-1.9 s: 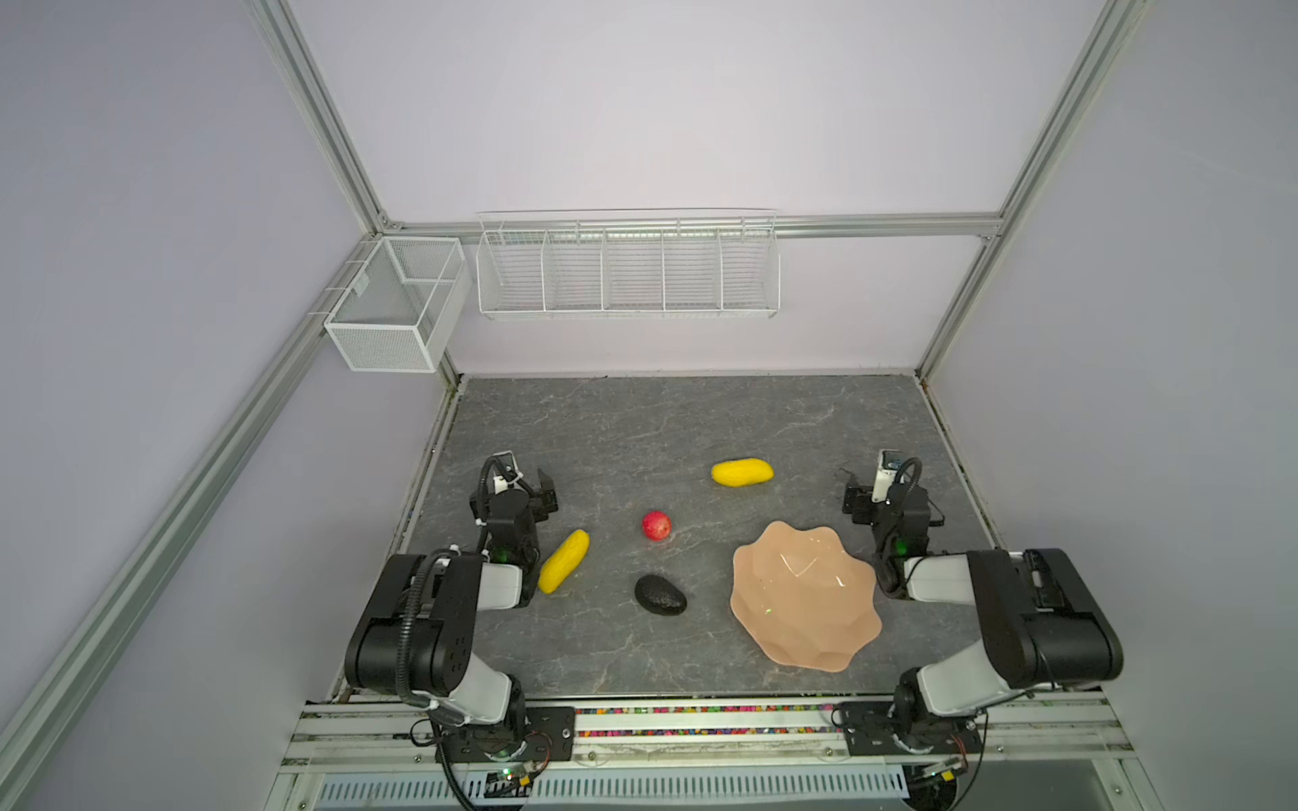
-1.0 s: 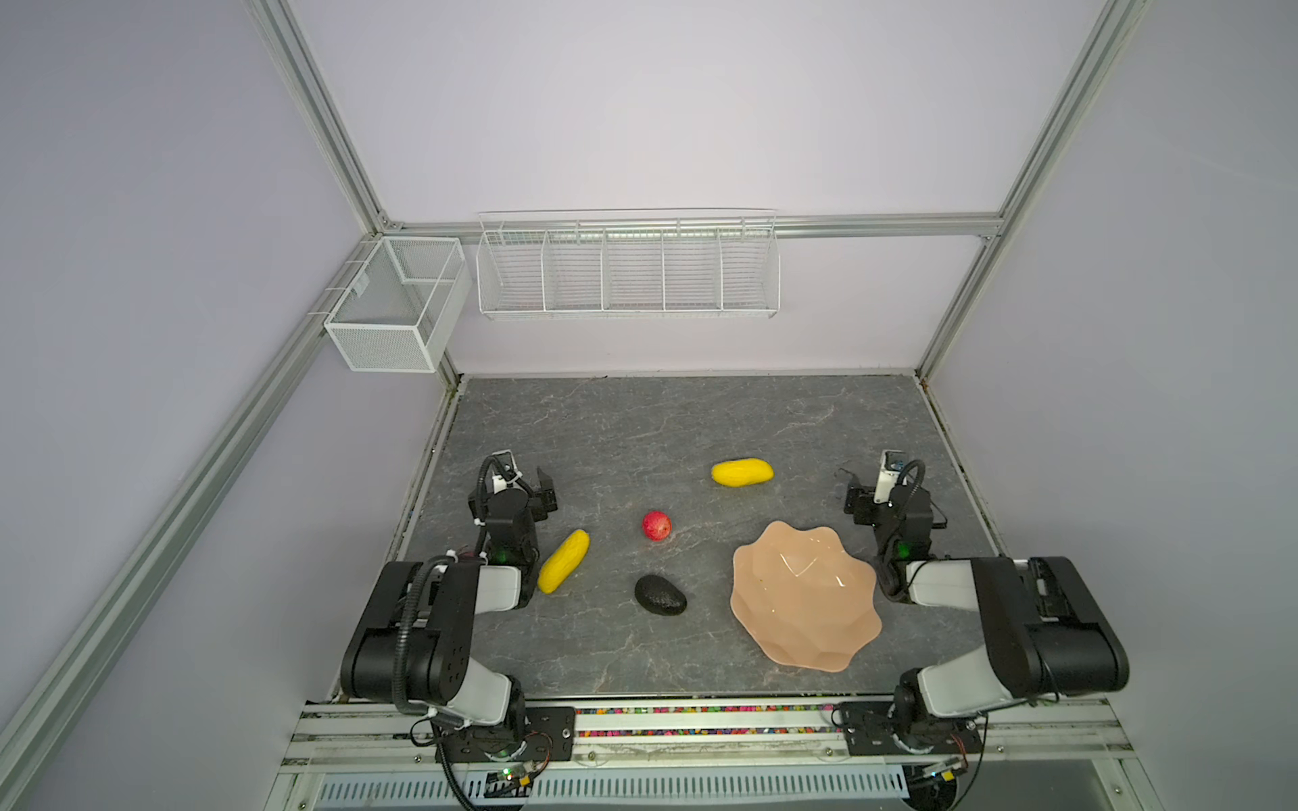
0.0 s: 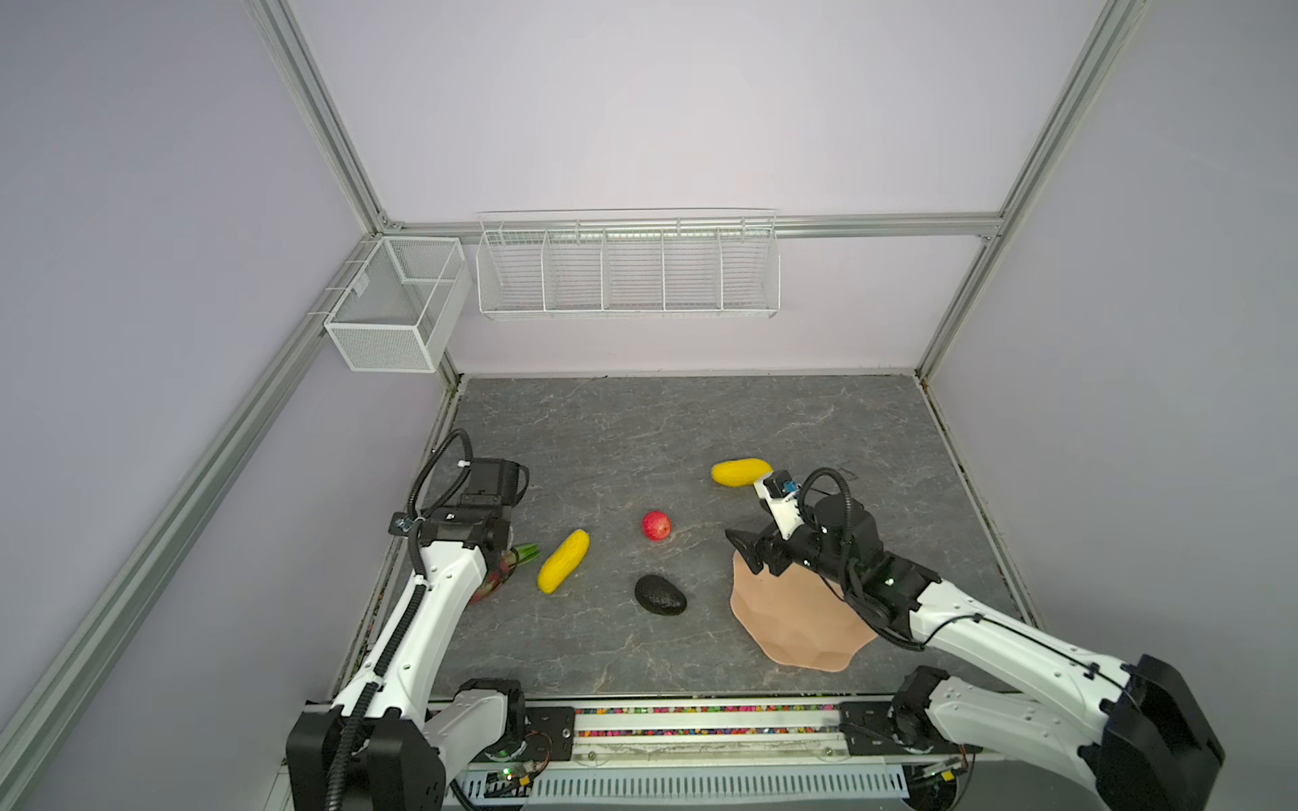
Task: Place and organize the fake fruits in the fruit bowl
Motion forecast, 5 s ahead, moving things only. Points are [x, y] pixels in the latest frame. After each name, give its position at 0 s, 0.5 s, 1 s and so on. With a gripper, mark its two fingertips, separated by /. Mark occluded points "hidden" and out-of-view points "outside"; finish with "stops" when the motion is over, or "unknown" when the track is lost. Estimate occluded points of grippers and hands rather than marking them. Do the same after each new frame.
pink dragon fruit with green tips: [491, 574] [491, 574] [495, 566] [565, 509] [670, 500] [779, 567] [795, 592] [805, 594] stops
robot's left gripper: [461, 569]/[476, 513] [471, 588]/[475, 534] [474, 598]/[477, 551] [460, 548]/[469, 506] [670, 463]/[709, 448] [765, 540]/[809, 548] [768, 557]/[821, 572] [770, 543]/[825, 559] [634, 513]/[689, 519] [540, 547]/[589, 543] [548, 561]/[589, 559]
robot's right gripper: [726, 532]/[759, 504] [700, 558]/[726, 518] [679, 564]/[704, 523] [686, 547]/[715, 510] [809, 532]/[854, 529] [843, 579]/[885, 587] [845, 581]/[887, 590] [843, 581]/[885, 590] [788, 569]/[826, 563] [746, 576]/[777, 558] [743, 576]/[775, 559]

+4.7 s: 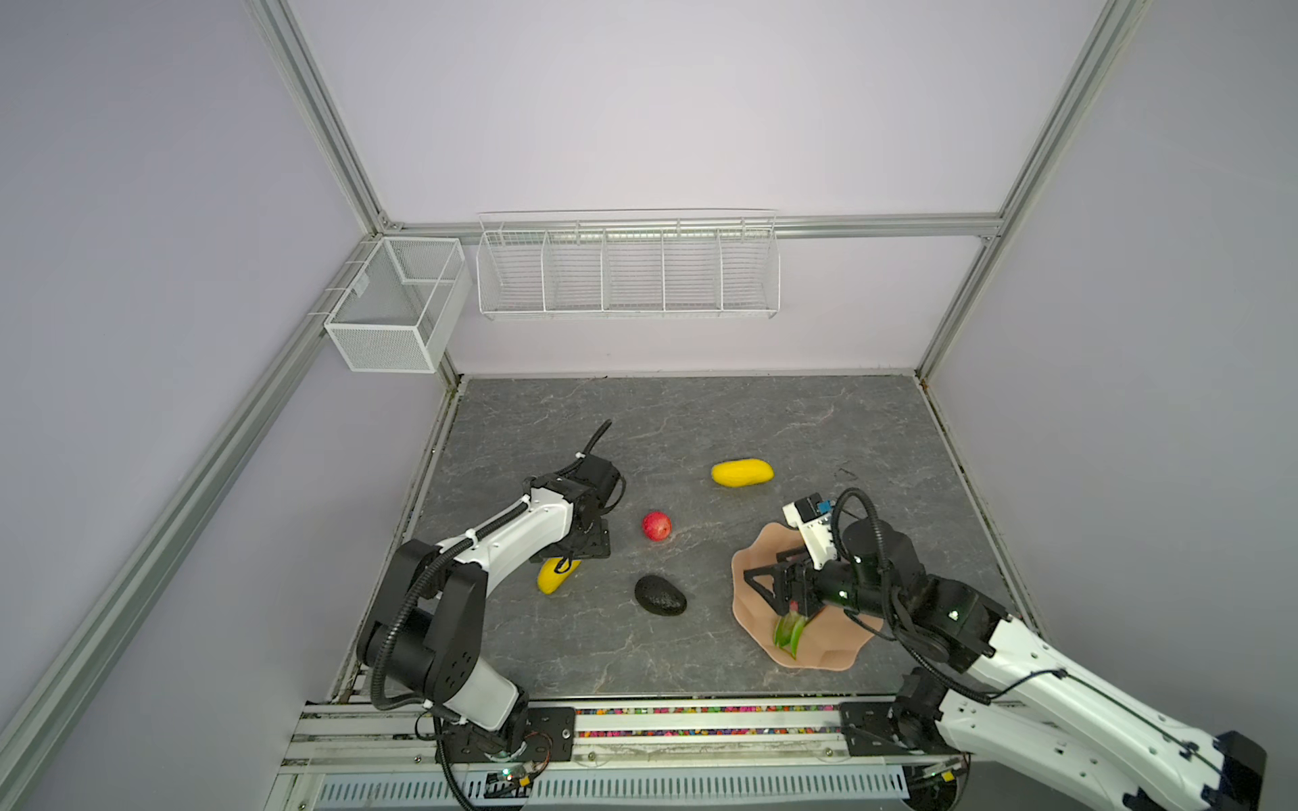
slender yellow fruit: [564, 562] [587, 551] [618, 542] [756, 558] [766, 571] stops
robot's left gripper: [544, 553]/[591, 549] [555, 561]/[582, 560] [606, 528]/[629, 528] [751, 544]/[773, 551] [761, 557]/[786, 566] [755, 557]/[789, 570] [731, 475]/[765, 490] [723, 468]/[748, 496] [736, 454]/[758, 484] [738, 462]/[755, 485] [740, 465]/[754, 479]
robot's right gripper: [745, 575]/[776, 558] [742, 576]/[774, 559] [792, 561]/[830, 560] [811, 582]/[850, 585] [811, 583]/[850, 585] [810, 583]/[849, 585] [801, 570]/[841, 571] [789, 534]/[823, 536] [796, 532]/[827, 535] [797, 536]/[829, 540] [808, 543]/[840, 552]

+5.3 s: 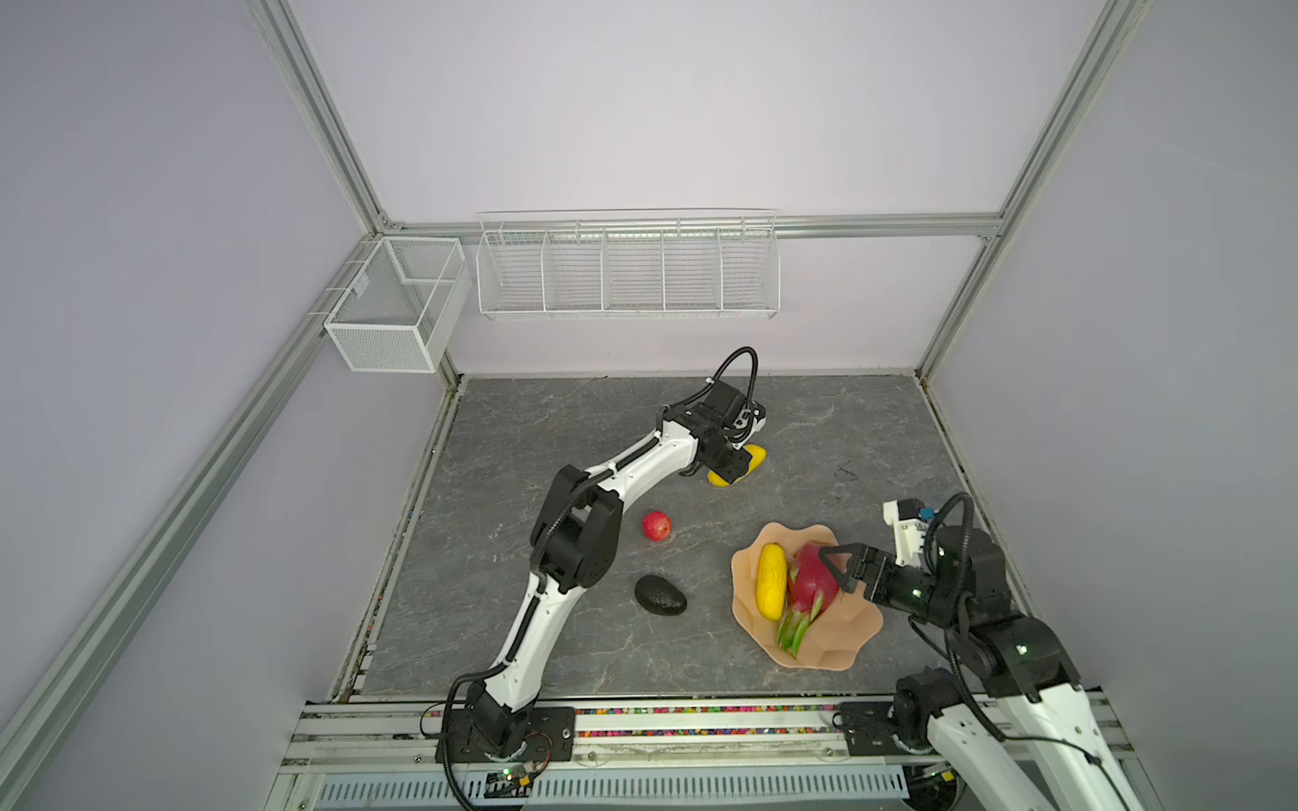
plump yellow mango: [736, 466] [781, 549] [790, 612] stops
small red apple: [657, 525] hidden [657, 525] [657, 525] hidden [657, 525] [657, 525] [660, 522] hidden hidden [752, 588]
robot's left gripper: [733, 462]/[747, 473] [767, 538]/[779, 558] [780, 601]/[789, 624] [785, 604]/[797, 641] [768, 545]/[789, 587] [622, 503]/[660, 510] [634, 517]/[669, 519] [646, 524]/[669, 524] [704, 520]/[728, 524] [756, 559]/[778, 571] [742, 563]/[773, 581]
robot's right gripper: [820, 552]/[852, 563] [825, 574]/[858, 586] [832, 605]/[863, 617] [831, 610]/[863, 623] [826, 597]/[858, 610] [803, 564]/[830, 571] [789, 561]/[816, 561] [789, 561]/[816, 561] [797, 577]/[826, 582] [809, 587]/[839, 593] [808, 587]/[840, 593]

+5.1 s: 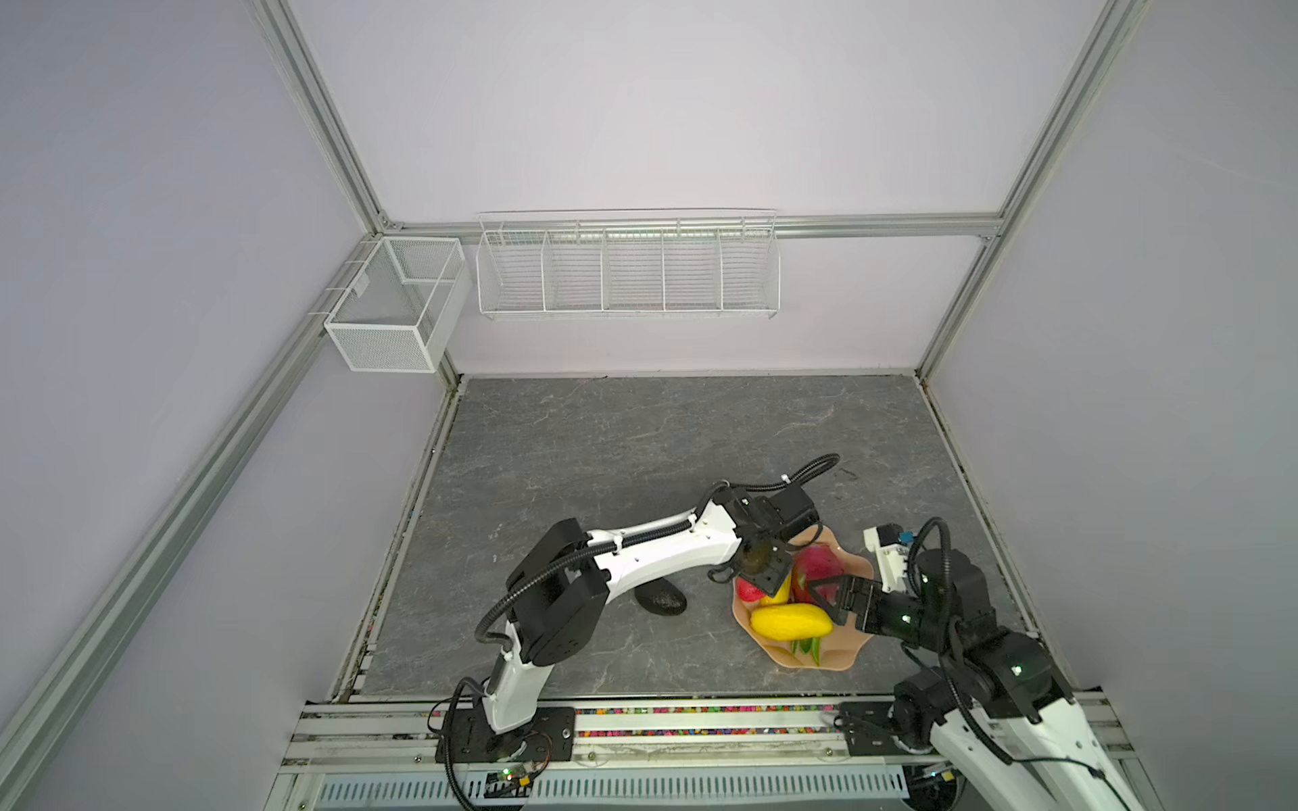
dark avocado: [661, 594] [661, 594] [661, 594] [661, 594] [672, 588] [679, 566] hidden [843, 610] [841, 618] stops
robot's left gripper: [742, 563]/[774, 582] [685, 523]/[726, 535] [607, 621]/[640, 600] [641, 601]/[674, 578] [657, 600]/[683, 587] [683, 547]/[712, 543] [801, 549]/[830, 557] [844, 609]/[872, 624] [834, 617]/[868, 637] [829, 598]/[870, 623] [705, 483]/[761, 496]
robot's right gripper: [808, 586]/[839, 592] [801, 571]/[830, 572] [770, 573]/[792, 561] [767, 575]/[789, 561] [770, 576]/[792, 562] [803, 565]/[833, 567] [844, 589]/[874, 597] [869, 609]/[897, 612] [872, 618]/[900, 618] [870, 616]/[899, 616] [841, 580]/[872, 585]

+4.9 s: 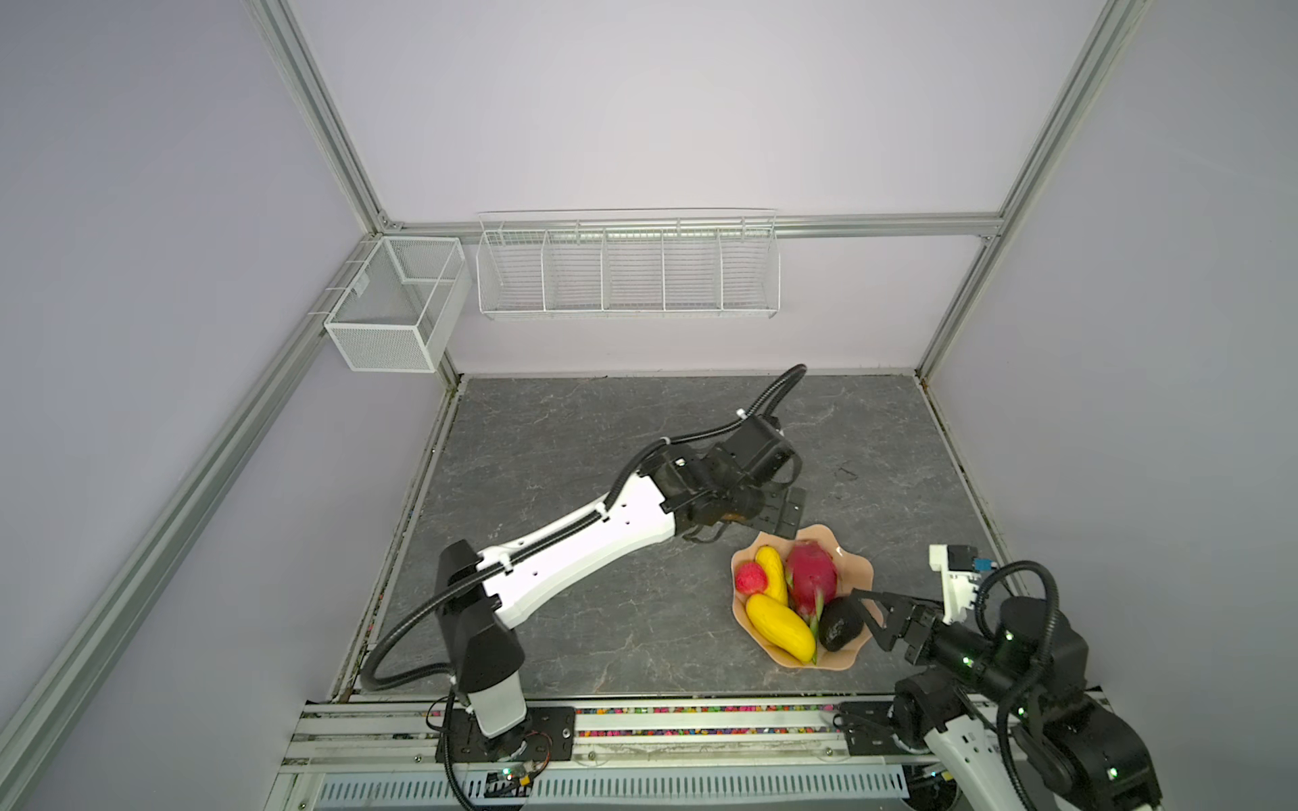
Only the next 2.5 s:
robot's left gripper: [743, 496]/[800, 515] [512, 479]/[565, 465] [484, 500]/[533, 490] [478, 487]/[527, 472] stops
robot's right gripper: [852, 593]/[882, 597] [839, 488]/[882, 499] [861, 500]/[906, 509] [845, 479]/[888, 480] [850, 479]/[894, 482] [861, 492]/[907, 498]

